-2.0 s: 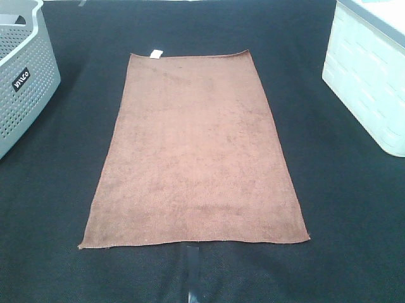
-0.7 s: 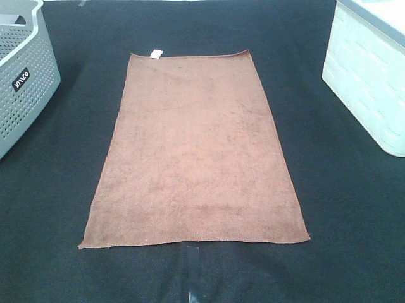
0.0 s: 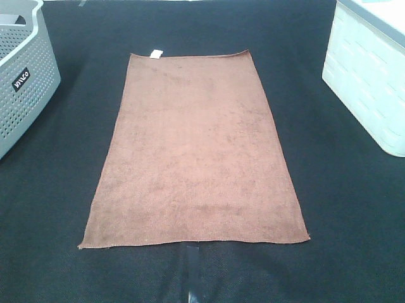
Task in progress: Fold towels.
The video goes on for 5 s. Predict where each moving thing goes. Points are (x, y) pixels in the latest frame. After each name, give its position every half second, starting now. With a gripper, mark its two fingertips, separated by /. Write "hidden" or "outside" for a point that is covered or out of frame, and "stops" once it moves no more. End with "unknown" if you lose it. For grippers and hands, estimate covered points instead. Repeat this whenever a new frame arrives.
left gripper: outside outside outside outside outside outside (58, 179)/(16, 203) (92, 201)/(57, 226) (109, 209)/(88, 225) (120, 213)/(114, 218) (113, 217)/(110, 221)
right gripper: outside outside outside outside outside outside (338, 213)/(387, 228) (303, 211)/(345, 229) (287, 213)/(317, 227) (277, 215)/(294, 223) (283, 218)/(292, 223)

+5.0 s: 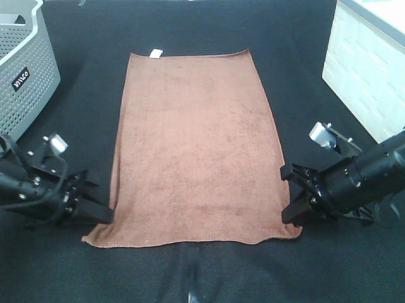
orange-brown towel: (196, 155) (192, 165) (190, 196) (189, 149) (187, 129) (188, 114) (188, 109) (189, 111) stops
left gripper: (113, 217)/(110, 221) (84, 230)/(81, 235) (66, 277)/(63, 284) (85, 171)/(83, 175) (98, 103)/(96, 107) (112, 71)/(110, 74) (125, 58)/(123, 61) (137, 58)/(135, 62) (143, 67)/(129, 76) (137, 78)/(110, 91) (127, 92)/(95, 107)
right gripper: (283, 218)/(292, 223) (296, 232)/(301, 237) (312, 278)/(317, 285) (288, 162)/(292, 167) (268, 99)/(272, 103) (257, 73)/(260, 76) (250, 65)/(261, 69) (247, 71)/(271, 74) (247, 75)/(279, 80) (256, 73)/(291, 80) (260, 86)/(296, 94)

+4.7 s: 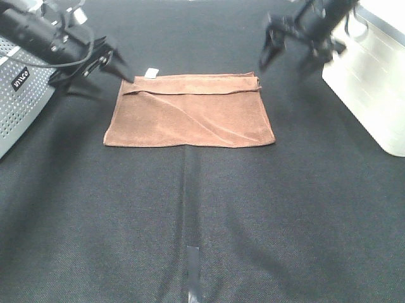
orange-brown towel: (189, 112) (189, 112) (189, 112) (189, 112) (187, 117) (183, 130) (183, 140) (182, 123) (181, 118) stops
left gripper: (133, 81)/(101, 95) (122, 102)/(89, 117) (119, 120)/(86, 136) (127, 132)/(109, 142) (118, 145)/(114, 149) (99, 158)/(95, 162) (91, 164)/(87, 167) (98, 118)/(94, 121) (104, 108)/(100, 111) (110, 111)/(102, 116) (117, 113)/(102, 119)
right gripper: (261, 69)/(297, 77) (259, 101)/(295, 109) (252, 125)/(286, 134) (248, 131)/(269, 138) (256, 140)/(265, 142) (263, 152)/(269, 154) (268, 163)/(275, 164) (262, 118)/(267, 120) (254, 107)/(259, 109) (252, 108)/(262, 111) (253, 107)/(272, 111)

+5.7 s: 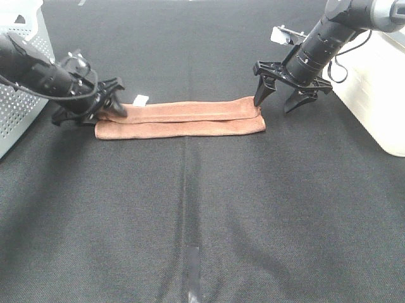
orange-brown towel: (181, 119) (180, 115) (178, 112) (178, 108) (187, 111) (196, 114) stops
left gripper: (126, 114)/(101, 123) (135, 96)/(118, 103) (145, 79)/(134, 84) (156, 62)/(151, 65) (195, 58)/(176, 67) (227, 49)/(195, 62) (154, 30)/(125, 44) (150, 34)/(121, 49) (149, 41)/(119, 56) (140, 43)/(109, 55) outside
right gripper: (256, 105)/(285, 112) (256, 106)/(286, 113) (256, 107)/(286, 113) (255, 108)/(286, 114) (250, 106)/(280, 114) (244, 101)/(272, 113) (208, 49)/(232, 70) (174, 77)/(196, 96) (201, 84)/(225, 100) (233, 84)/(259, 96) (266, 54)/(299, 62)

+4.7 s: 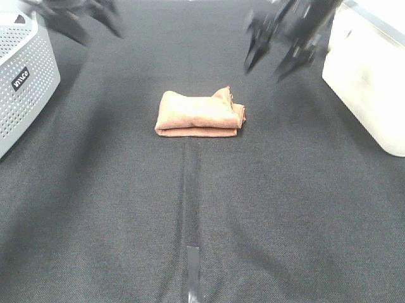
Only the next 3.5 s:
right gripper: (246, 71)/(277, 81) (286, 47)/(322, 53) (359, 119)/(399, 123) outside outside outside outside outside

